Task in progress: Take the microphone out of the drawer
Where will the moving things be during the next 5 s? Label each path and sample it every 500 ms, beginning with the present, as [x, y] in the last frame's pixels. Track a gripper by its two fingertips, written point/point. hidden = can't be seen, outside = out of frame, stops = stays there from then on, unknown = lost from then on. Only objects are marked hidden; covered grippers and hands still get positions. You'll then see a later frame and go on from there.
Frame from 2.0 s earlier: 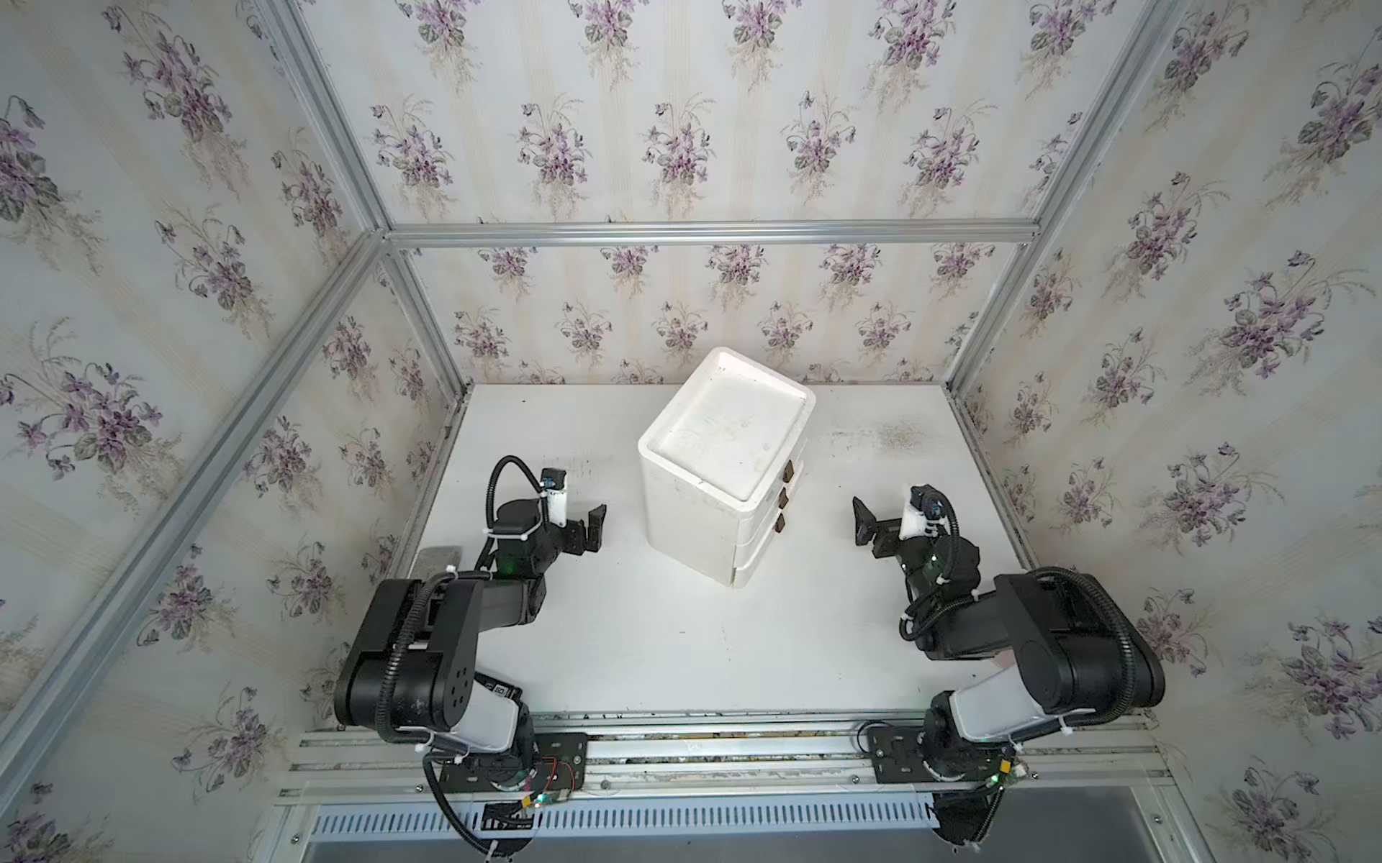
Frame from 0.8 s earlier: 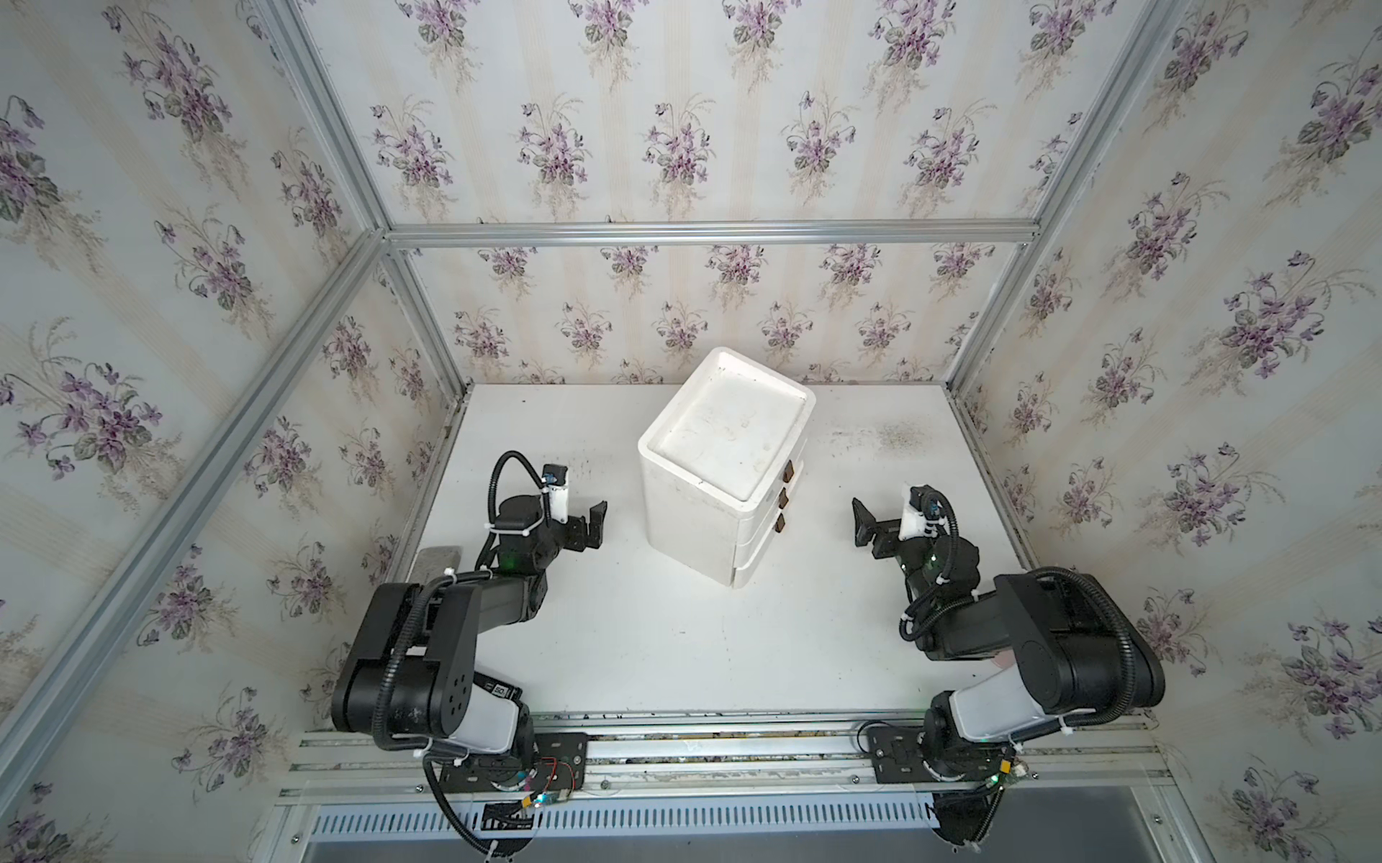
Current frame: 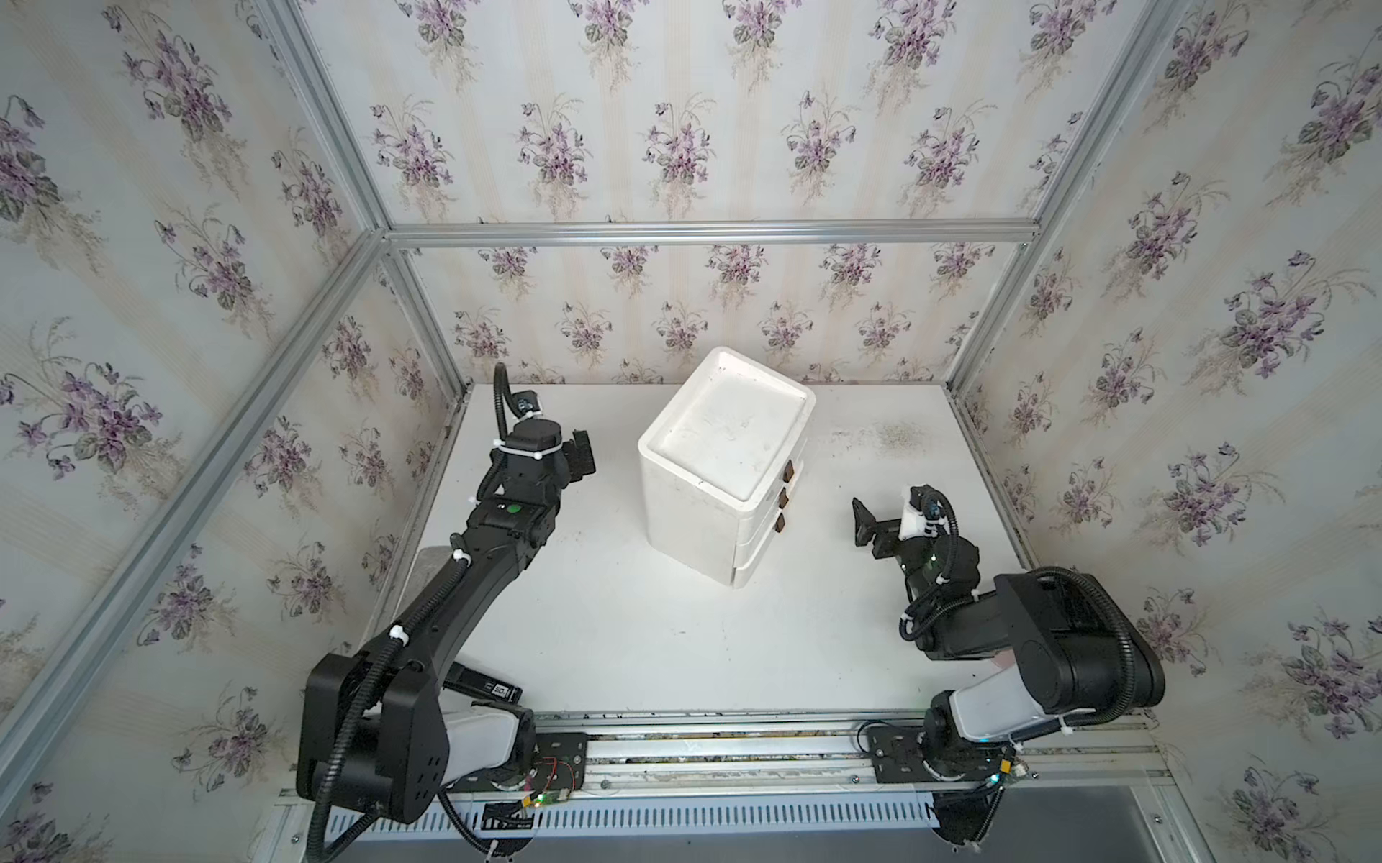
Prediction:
white drawer with brown handle: [739, 453] [739, 453] [739, 453] [739, 453] [739, 453] [739, 453] [739, 453] [739, 453] [739, 453] [756, 462] [777, 472]
robot's left gripper: [519, 446]/[577, 435] [542, 410]/[605, 412] [619, 413]/[667, 431] [625, 426]/[671, 443] [640, 417]/[688, 431] [647, 429]/[690, 444] stops
robot's right gripper: [856, 500]/[907, 493] [869, 488]/[921, 489] [888, 477]/[943, 483] [861, 447]/[899, 457] [828, 463]/[849, 474] [797, 477]/[806, 482] [787, 475]/[792, 478] [786, 473]/[787, 474] [791, 474]/[791, 474] [811, 482]/[812, 482] [838, 493]/[839, 493]

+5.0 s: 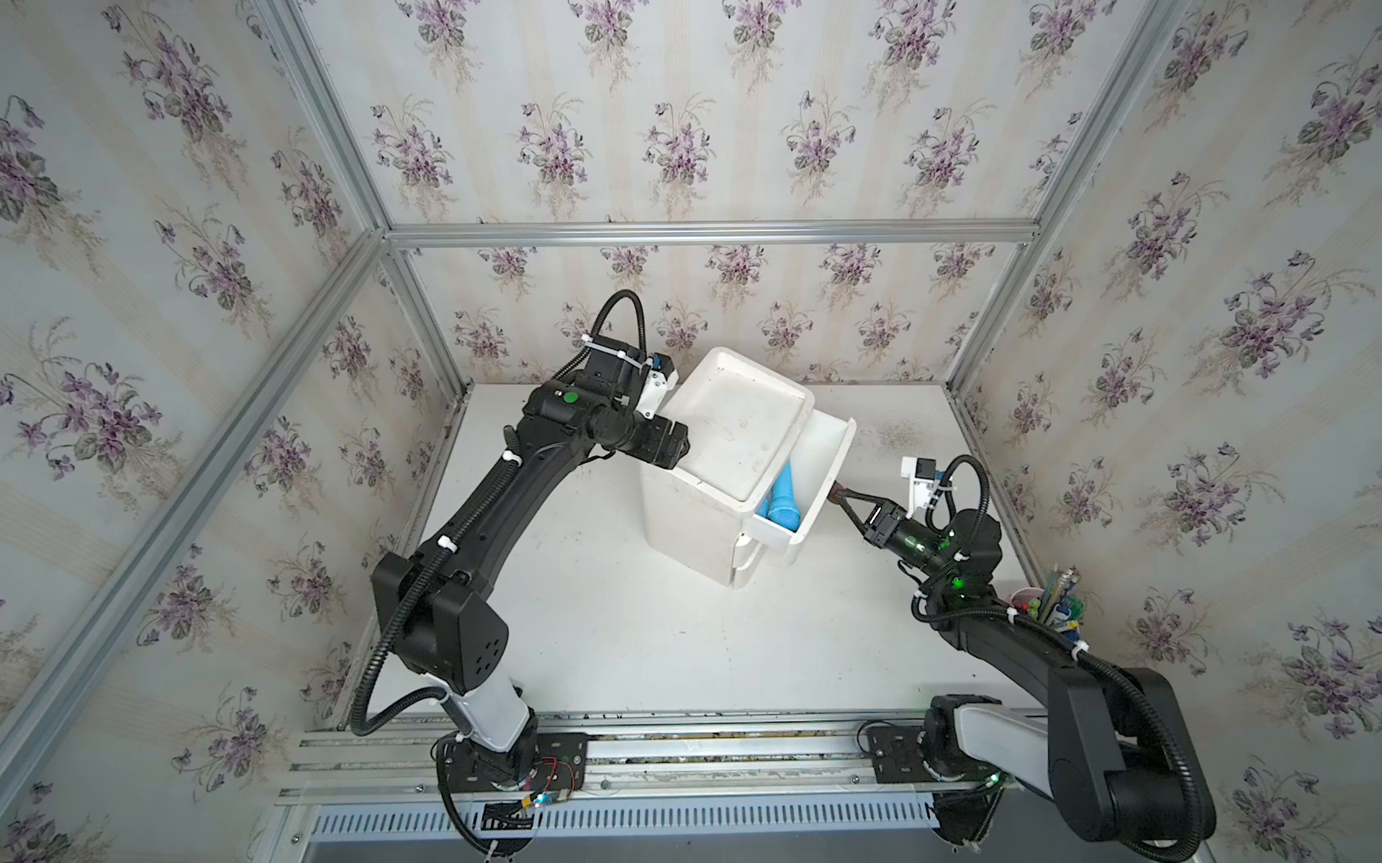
white drawer with brown handle: [777, 472] [792, 483] [799, 488] stops
robot's left gripper: [642, 431]/[685, 448] [639, 428]/[684, 445] [621, 417]/[669, 435] [610, 414]/[659, 433] [610, 414]/[659, 433] [610, 414]/[659, 433] [627, 405]/[680, 431] [697, 418]/[744, 460] [754, 436]/[798, 483] [795, 458]/[840, 504] [805, 472]/[854, 509]
robot's right gripper: [838, 493]/[839, 493] [852, 509]/[852, 509] [858, 512]/[858, 512] [861, 513]/[861, 513] [864, 517]/[865, 517] [862, 524]/[863, 524] [862, 522]/[862, 522] [862, 516]/[875, 518] [862, 507]/[892, 516] [870, 503]/[909, 515] [878, 503]/[919, 516]

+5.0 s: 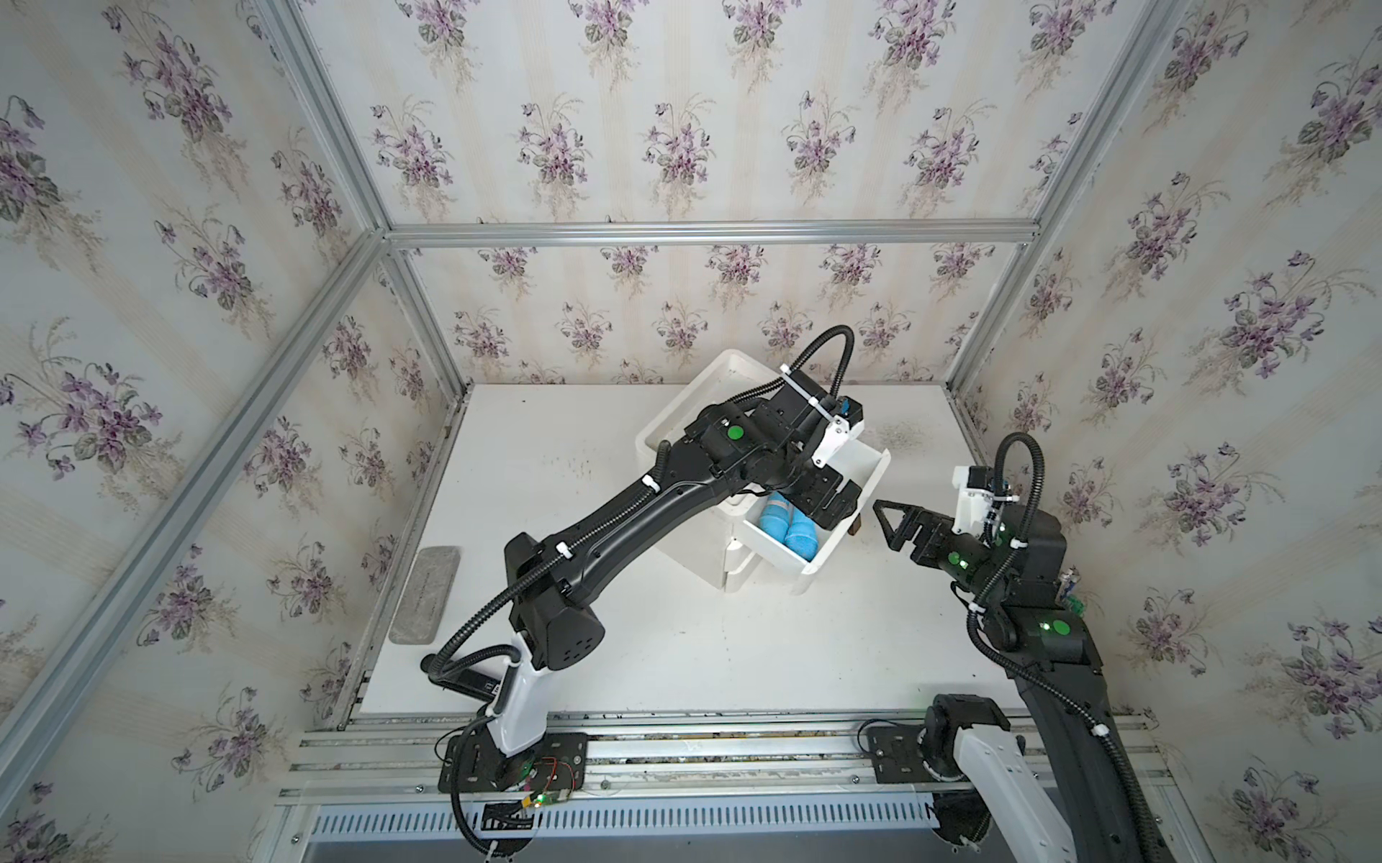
robot's left gripper: [805, 472]/[854, 509] [807, 485]/[844, 511] [793, 451]/[847, 488] [680, 451]/[734, 480] [632, 445]/[690, 467] stops
robot's right gripper: [878, 503]/[919, 516] [895, 499]/[941, 516] [893, 471]/[937, 483] [804, 453]/[856, 450] [801, 467]/[850, 462] [803, 479]/[848, 472] [794, 481]/[827, 476] [798, 477]/[808, 476] [798, 461]/[819, 462] [800, 491]/[828, 488] [807, 491]/[821, 490]

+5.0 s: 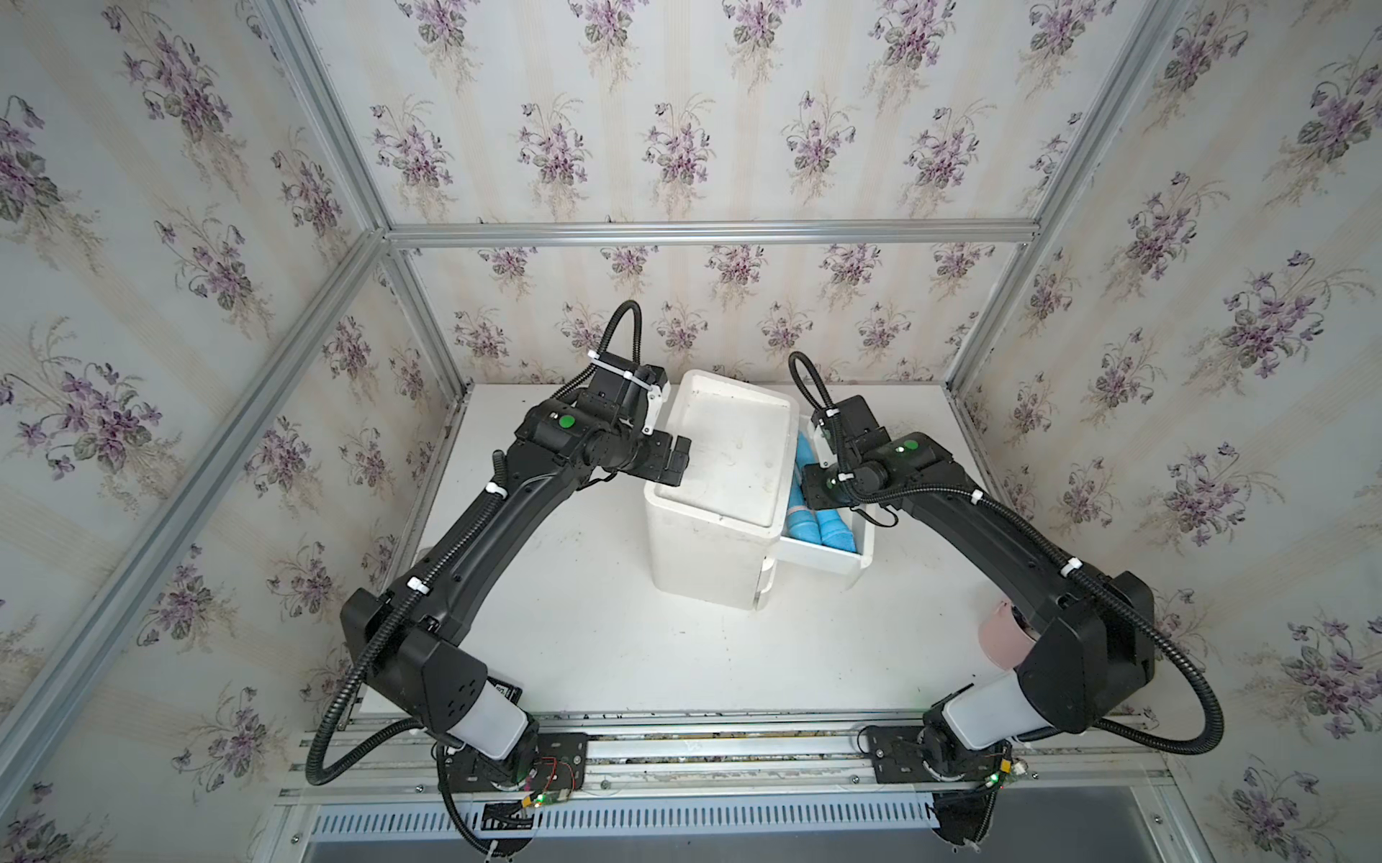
blue toy microphone: [821, 498] [829, 488] [855, 453] [880, 461] [892, 498] [902, 530] stops
robot's right gripper: [807, 491]/[821, 490] [814, 483]/[832, 482] [840, 441]/[857, 444] [895, 446]/[912, 451] [888, 518]/[904, 523] [891, 519]/[906, 524] [888, 527]/[903, 532] [888, 529]/[903, 534] [884, 522]/[902, 528] [878, 522]/[909, 532] [884, 502]/[928, 517]

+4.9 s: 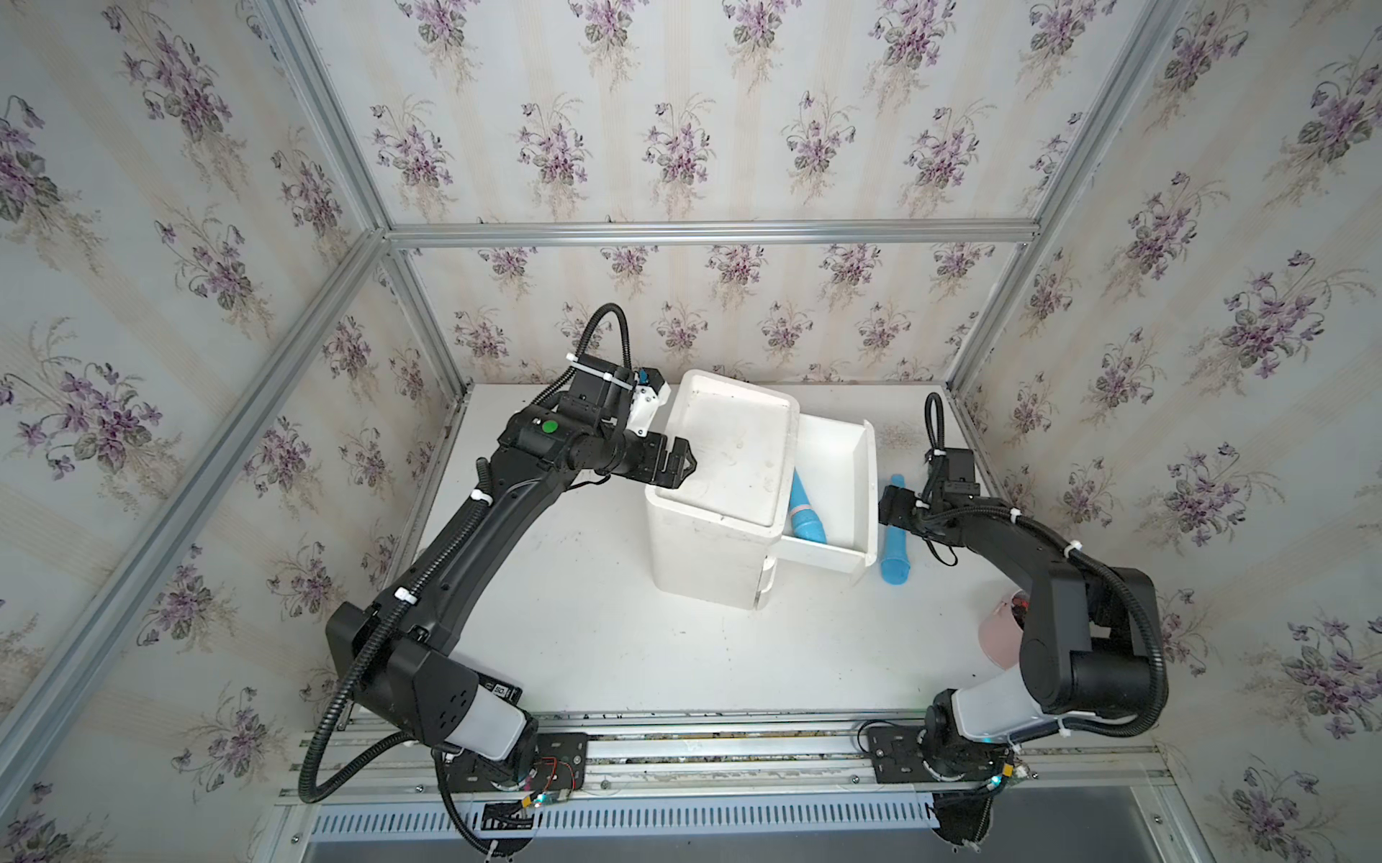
robot's left gripper: [643, 454]/[694, 466] [631, 447]/[685, 460] [613, 473]/[668, 492] [606, 493]/[660, 513] [599, 479]/[655, 498] [610, 452]/[666, 472] [621, 449]/[676, 467] stops
robot's right gripper: [880, 508]/[923, 522] [893, 461]/[948, 475] [828, 448]/[886, 443] [790, 464]/[843, 448] [794, 488]/[846, 468] [780, 508]/[830, 486] [781, 501]/[828, 484] [775, 491]/[812, 479] [775, 490]/[800, 482] [781, 485]/[794, 482] [786, 471]/[803, 468]

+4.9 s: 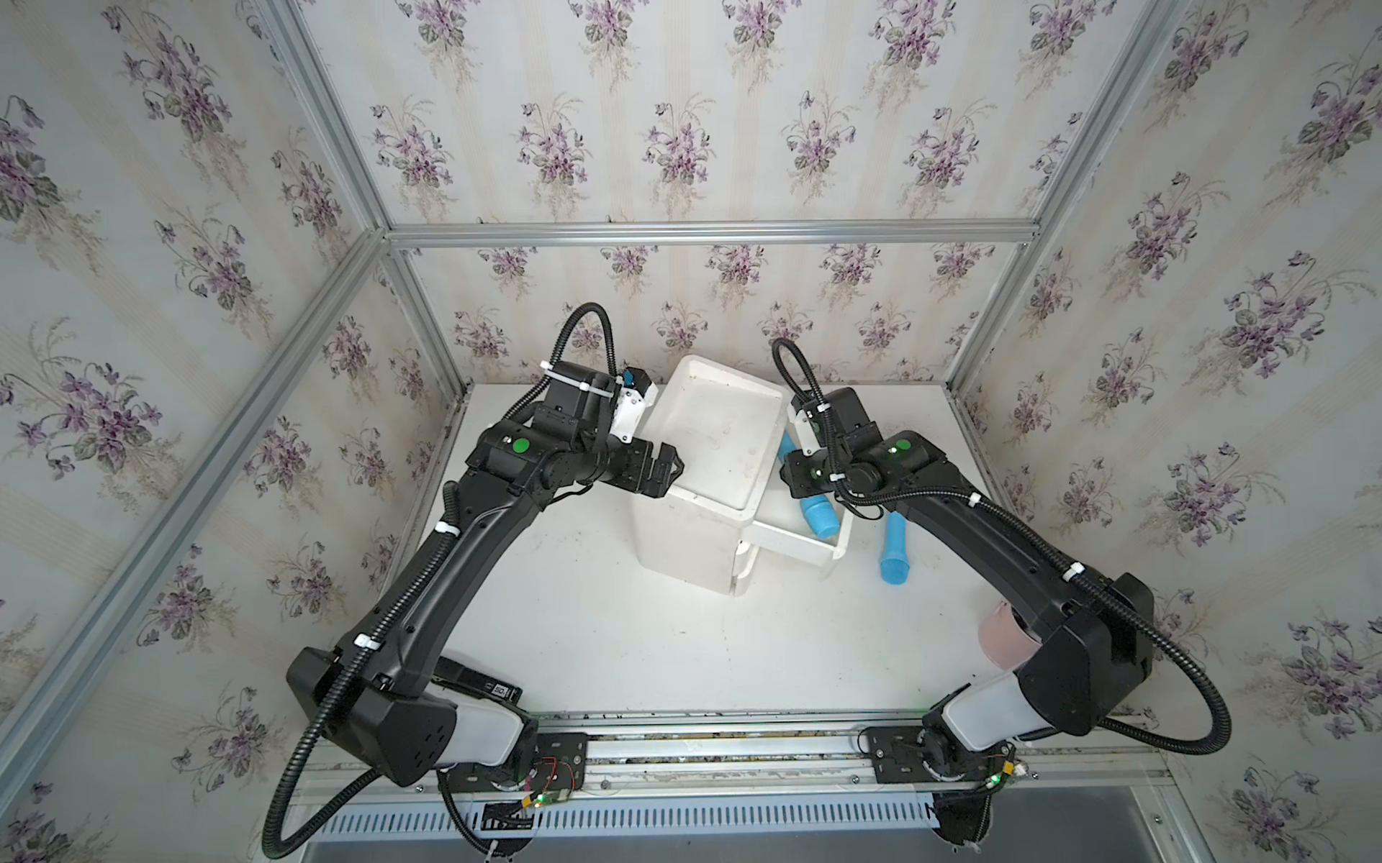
blue toy microphone: [805, 485] [804, 476] [810, 475] [821, 466] [851, 449] [889, 486] [896, 511] [908, 526] [928, 540] [938, 549] [936, 550]
robot's right gripper: [786, 472]/[802, 469] [788, 467]/[805, 466] [796, 465]/[813, 467] [808, 459]/[825, 462] [839, 439]/[857, 443] [901, 461]/[919, 467] [882, 510]/[898, 516] [897, 511]/[911, 519] [922, 536]/[937, 543] [937, 537]/[953, 545] [929, 538]/[953, 548]

